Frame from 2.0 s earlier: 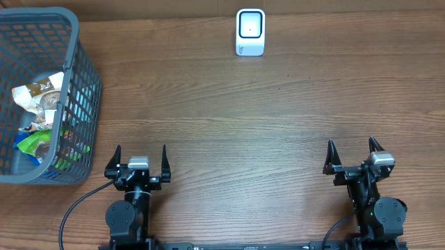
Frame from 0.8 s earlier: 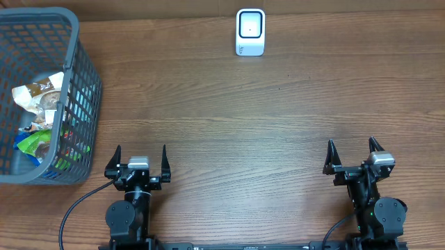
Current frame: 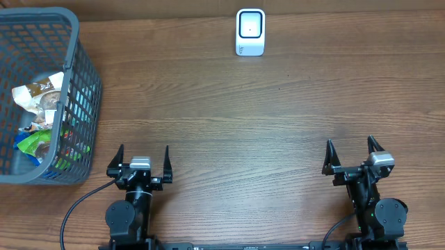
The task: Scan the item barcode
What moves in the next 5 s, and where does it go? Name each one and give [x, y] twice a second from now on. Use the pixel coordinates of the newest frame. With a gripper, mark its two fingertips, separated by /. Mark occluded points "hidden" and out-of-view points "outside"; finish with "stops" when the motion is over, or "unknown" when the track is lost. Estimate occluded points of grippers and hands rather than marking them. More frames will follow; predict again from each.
beige and brown snack pouch: [42, 101] [42, 101] hidden [42, 101] [42, 101] [43, 96] [45, 98] [45, 98] [47, 104] stops
robot's left gripper: [124, 146]/[162, 147] [117, 133]/[159, 137] [111, 49]/[155, 53] [2, 89]/[37, 58] [2, 110]/[28, 82] [41, 120]/[61, 103] [52, 112]/[52, 112] [38, 97]/[38, 97] outside [12, 93]/[40, 66] [53, 116]/[73, 97]
robot's right gripper: [329, 141]/[367, 137] [332, 143]/[373, 135] [332, 81]/[375, 75] [313, 82]/[348, 77] [313, 87]/[348, 84] [313, 90]/[347, 90] [313, 89]/[347, 90] stops

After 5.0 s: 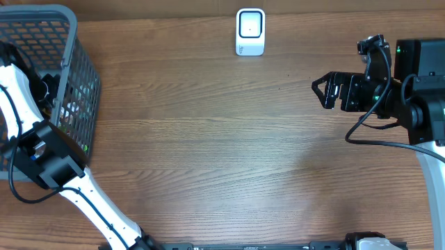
beige and brown snack pouch: [49, 106] [47, 101] [44, 95] [43, 95] [42, 90] [58, 71] [95, 45] [183, 71] [225, 97] [223, 101] [222, 102]
green snack packet: [50, 142] [49, 140] [49, 140] [49, 140] [44, 137] [40, 136] stops
dark blue snack packet: [33, 151] [32, 149] hidden hidden [29, 146] stops
robot's left gripper: [53, 116]/[73, 97] [53, 100]/[53, 100] [32, 59]/[43, 51] [4, 93]/[32, 64] [54, 116]/[69, 100] [54, 102]/[54, 102] [20, 67]/[20, 67] [199, 86]/[200, 86] [208, 114]/[209, 114] [143, 69]/[165, 66] outside/[17, 87]

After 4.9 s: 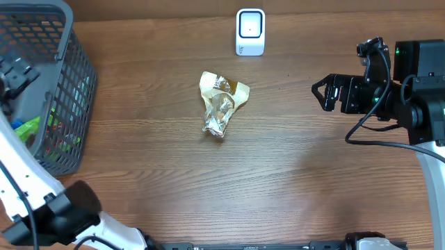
green snack packet: [40, 136] [42, 134] [43, 131] [89, 139] [134, 148] [179, 156] stops
dark blue snack packet: [27, 143] hidden hidden hidden hidden [27, 142] [27, 142] [27, 142] hidden hidden [18, 64]
robot's left gripper: outside/[28, 76] [26, 143]/[49, 118] [55, 139]/[55, 139] [10, 86]/[10, 85] [136, 74]/[136, 74] [99, 61]/[133, 48] outside [23, 148]/[44, 129] [27, 155]/[44, 138] [46, 145]/[46, 144] outside

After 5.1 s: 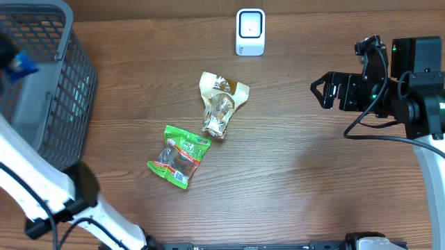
dark blue snack packet: [18, 64] [153, 56] [201, 111] [199, 116] stops
light teal packet: [73, 96] hidden [73, 96] [73, 96] [73, 96] [73, 96] [73, 96] [73, 97] [71, 99] [40, 70] [65, 42]
robot's left gripper: [1, 45]/[2, 44] [186, 73]/[187, 73] [201, 112]/[202, 112] [190, 112]/[205, 109] [96, 33]/[124, 19] outside/[27, 44] [50, 90]/[72, 75] [70, 105]/[90, 90] [81, 100]/[82, 99] [50, 74]/[50, 73] [65, 42]/[66, 42]

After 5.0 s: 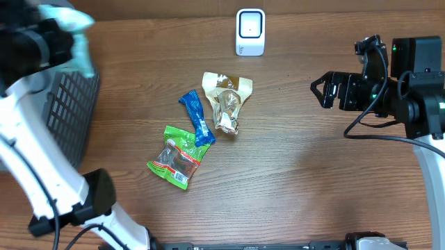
beige and brown snack pouch: [227, 100] [227, 102] [227, 109] [225, 111] [217, 116] [218, 113] [219, 108] [220, 105] stops
dark blue snack packet: [197, 118] [197, 118] [197, 118] [194, 121] [188, 123] [186, 123] [184, 123] stops
light teal packet: [70, 40] [201, 71] [247, 116] [250, 127] [250, 134] stops
robot's left gripper: [75, 42]/[76, 41] [219, 75]/[220, 75] [241, 107]/[259, 110] [242, 82]/[246, 82] [227, 106]/[227, 106] [215, 98]/[215, 98] [147, 54]/[148, 54] [144, 54]/[144, 54] [144, 54]/[144, 54] [144, 55]/[144, 55] [142, 51]/[146, 50]
robot's right gripper: [312, 87]/[346, 89] [312, 87]/[346, 89] [312, 87]/[346, 88] [312, 83]/[346, 84] [312, 83]/[346, 85] [312, 87]/[344, 90] [277, 104]/[277, 104] [249, 125]/[249, 125] [251, 132]/[253, 132] [283, 123]/[285, 122] [246, 123]/[254, 123]

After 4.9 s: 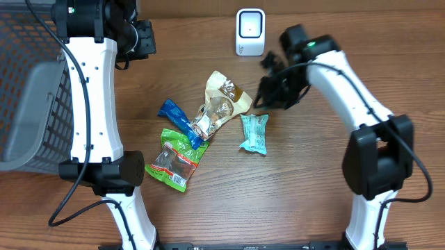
light teal packet: [254, 134] [246, 136] [249, 136] [250, 136] [250, 137] [258, 108] [264, 66] [279, 65] [283, 91] [279, 119] [279, 119]
robot's right gripper: [251, 112]/[259, 112] [273, 146]/[279, 145] [272, 113]/[287, 111] [244, 120]/[262, 112] [246, 124]/[258, 119] [264, 124]/[265, 124] [283, 47]/[283, 47] [291, 48]/[291, 48] [303, 107]/[303, 107] [274, 113]/[290, 129] [295, 103]/[317, 106]

